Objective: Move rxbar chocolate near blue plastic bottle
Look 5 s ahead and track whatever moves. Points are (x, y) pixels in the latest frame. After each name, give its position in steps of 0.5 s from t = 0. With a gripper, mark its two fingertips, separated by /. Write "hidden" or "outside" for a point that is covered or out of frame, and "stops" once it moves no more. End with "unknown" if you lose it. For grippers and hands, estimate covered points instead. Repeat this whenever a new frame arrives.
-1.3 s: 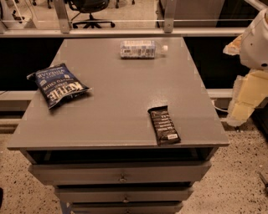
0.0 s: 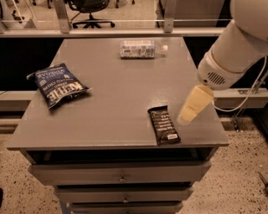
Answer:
black rxbar chocolate bar: (164, 125) (164, 125) (164, 125) (165, 125) (166, 124) (167, 123) (167, 114) (168, 100) (168, 95) (165, 88) (155, 69)
robot gripper with yellow fingers: (182, 122)/(203, 76) (164, 122)/(191, 84) (151, 125)/(182, 92) (144, 127)/(174, 100) (148, 124)/(168, 106) (153, 121)/(162, 112) (154, 111)/(159, 105) (154, 98)/(159, 92) (153, 93)/(158, 87) (151, 85)/(155, 80) (142, 66)/(147, 61)

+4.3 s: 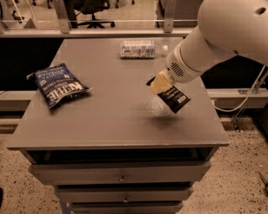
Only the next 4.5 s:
black rxbar chocolate bar: (168, 94) (158, 75) (153, 65) (152, 61) (154, 60) (157, 60) (160, 61) (158, 66) stops
robot gripper with yellow fingers: (153, 92)/(158, 86) (145, 72)/(150, 67) (141, 62)/(146, 58) (141, 59)/(146, 54) (144, 58)/(148, 53) (147, 58)/(151, 53) (149, 58)/(153, 53) (145, 60)/(161, 49) (142, 58)/(168, 43) (142, 56)/(170, 38)

